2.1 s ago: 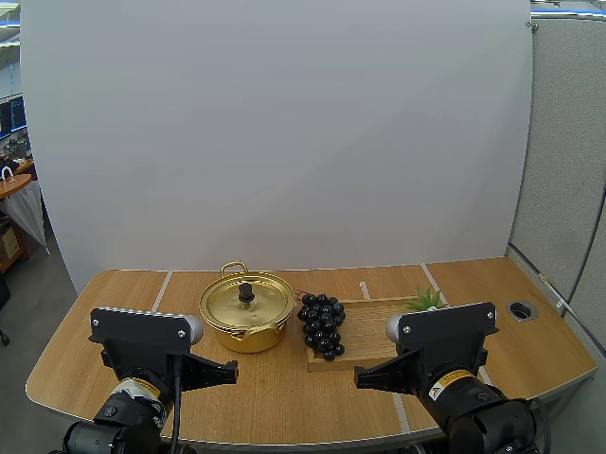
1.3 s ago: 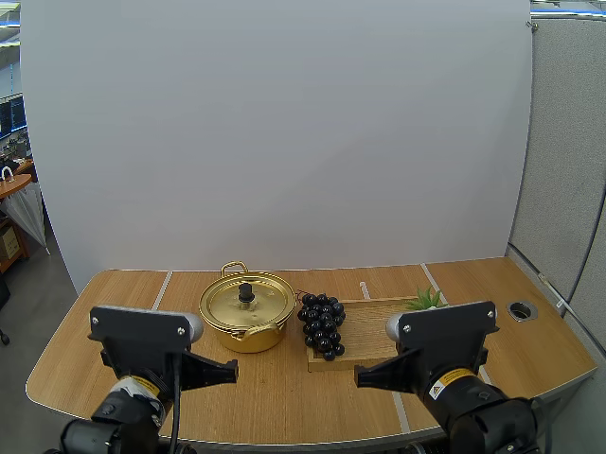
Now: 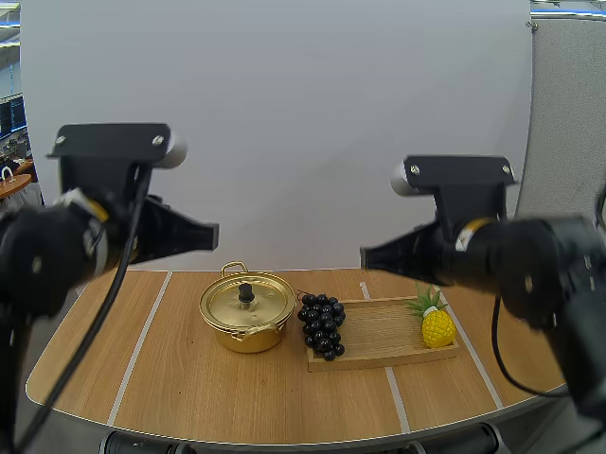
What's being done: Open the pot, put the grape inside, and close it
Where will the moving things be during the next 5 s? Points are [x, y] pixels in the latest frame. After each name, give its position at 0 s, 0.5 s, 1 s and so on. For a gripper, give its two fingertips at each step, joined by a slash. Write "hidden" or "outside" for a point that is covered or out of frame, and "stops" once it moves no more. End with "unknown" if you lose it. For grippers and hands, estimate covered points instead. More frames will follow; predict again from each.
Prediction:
gold pot lid with black knob: [247, 301] [247, 301] [247, 301] [247, 301] [247, 301] [247, 300] [247, 298] [243, 240] [213, 83] [185, 9] hidden
robot's left gripper: [164, 215]/[164, 215] [179, 226]/[189, 227] [168, 231]/[216, 245] [209, 248]/[245, 267] [230, 258]/[260, 275] [236, 276]/[265, 291] [240, 288]/[262, 299] [242, 228]/[254, 234] [194, 27]/[211, 33] outside outside
robot's right gripper: [414, 256]/[414, 256] [397, 240]/[397, 240] [375, 248]/[425, 243] [375, 247]/[425, 242] [374, 245]/[424, 240] [374, 244]/[424, 240] [374, 244]/[424, 240] [374, 244]/[424, 240] [358, 240]/[407, 241] [326, 261]/[372, 263] [307, 283]/[349, 281]

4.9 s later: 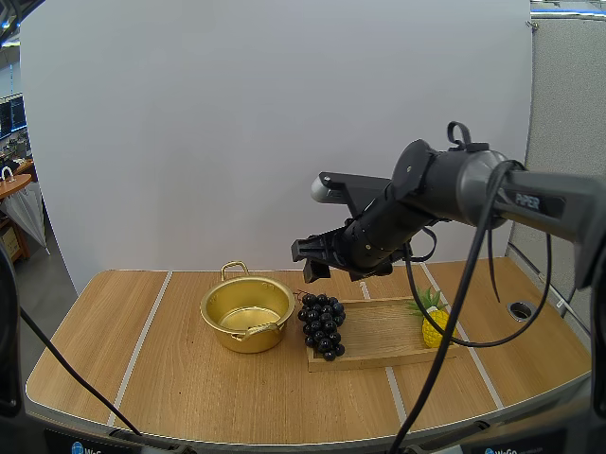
bunch of dark grapes: [322, 323] [322, 323] [322, 323] [322, 323] [323, 324] [324, 324] [323, 324] [323, 324] [324, 324] [328, 323] [328, 311]
robot's right gripper: [306, 278]/[349, 277] [310, 298]/[351, 295] [307, 315]/[346, 310] [307, 311]/[347, 310] [306, 312]/[347, 317] [307, 308]/[349, 310] [307, 312]/[349, 314] [305, 326]/[346, 326] [312, 326]/[340, 326] [319, 323]/[336, 323] [320, 292]/[334, 293]

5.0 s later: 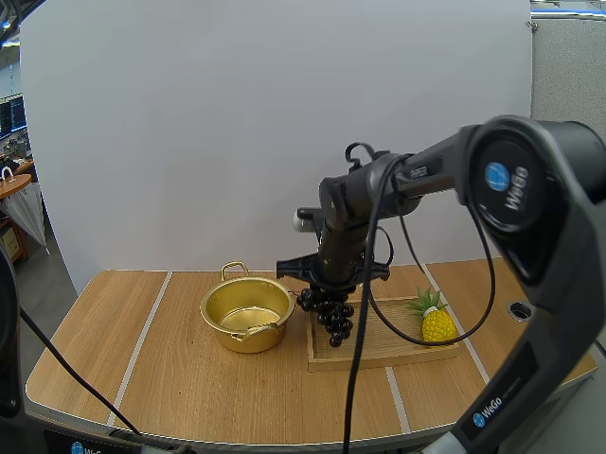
bunch of dark grapes: [328, 311] [327, 269] [295, 283] [263, 298] [255, 305] [254, 310] [252, 314] stops
robot's right gripper: [320, 292]/[334, 293] [308, 250]/[321, 250] [249, 245]/[262, 243] [243, 288]/[255, 285] [238, 300]/[249, 296] [227, 313]/[261, 301] [223, 285]/[262, 272] [230, 247]/[275, 237] [253, 261]/[302, 249] [267, 263]/[268, 263] [259, 284]/[259, 284]

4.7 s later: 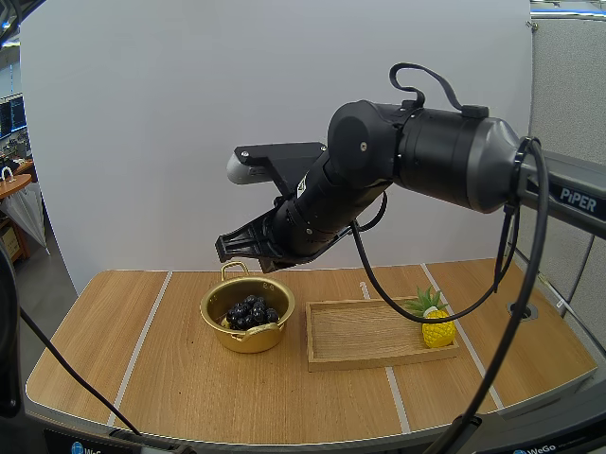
robot's right gripper: [266, 268]/[266, 268] [255, 294]/[256, 294] [254, 304]/[254, 304] [261, 311]/[261, 311] [253, 314]/[253, 314] [242, 304]/[242, 304] [241, 279]/[241, 279] [282, 254]/[282, 254] [341, 283]/[341, 283] [375, 318]/[375, 318] [377, 319]/[377, 319]

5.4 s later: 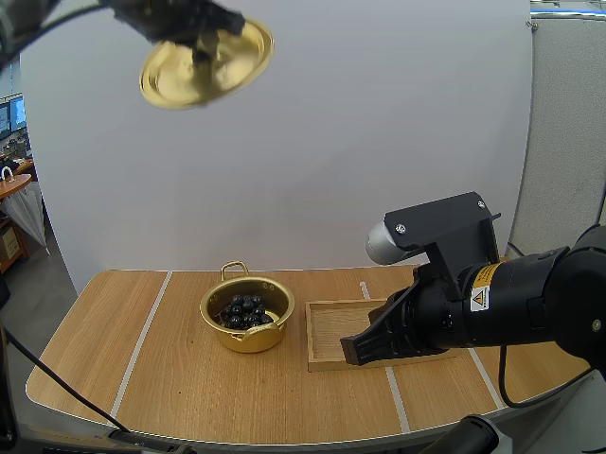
gold pot lid with black knob: [206, 62] [217, 136] [227, 209] [238, 283] [246, 294] [248, 297] stops
robot's left gripper: [194, 57]/[212, 62] [217, 187]/[231, 192] [225, 243]/[238, 249] [237, 270]/[248, 276] [246, 286]/[256, 291] [246, 289]/[256, 294] [247, 294]/[257, 299] [242, 290]/[269, 304] [231, 223]/[263, 244] [179, 144]/[235, 180] [159, 185]/[171, 190]
robot's right gripper: [377, 320]/[377, 320] [377, 320]/[377, 320] [377, 320]/[377, 320] [378, 320]/[378, 320] [379, 321]/[379, 321] [380, 321]/[380, 321] [380, 321]/[380, 321] [380, 321]/[380, 321] [382, 320]/[382, 320] [404, 303]/[404, 303] [425, 274]/[425, 274]

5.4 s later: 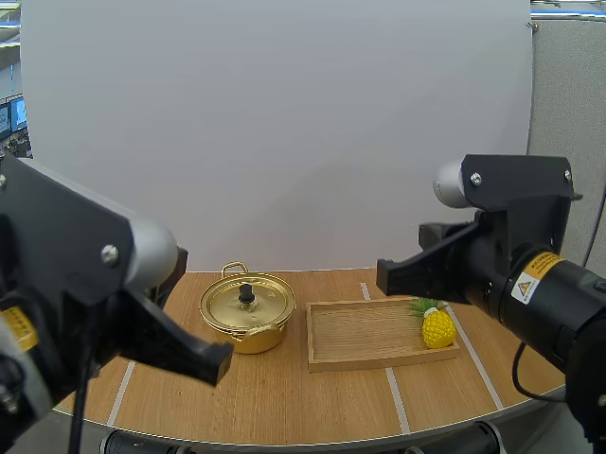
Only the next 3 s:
robot's left gripper: [181, 255]/[181, 255] [178, 252]/[178, 252] [169, 263]/[169, 263] [178, 297]/[178, 297] [186, 335]/[186, 335] stops
robot's right gripper: [424, 229]/[424, 229] [410, 234]/[410, 234] [406, 282]/[406, 282] [410, 299]/[410, 299] [407, 344]/[407, 344] stops

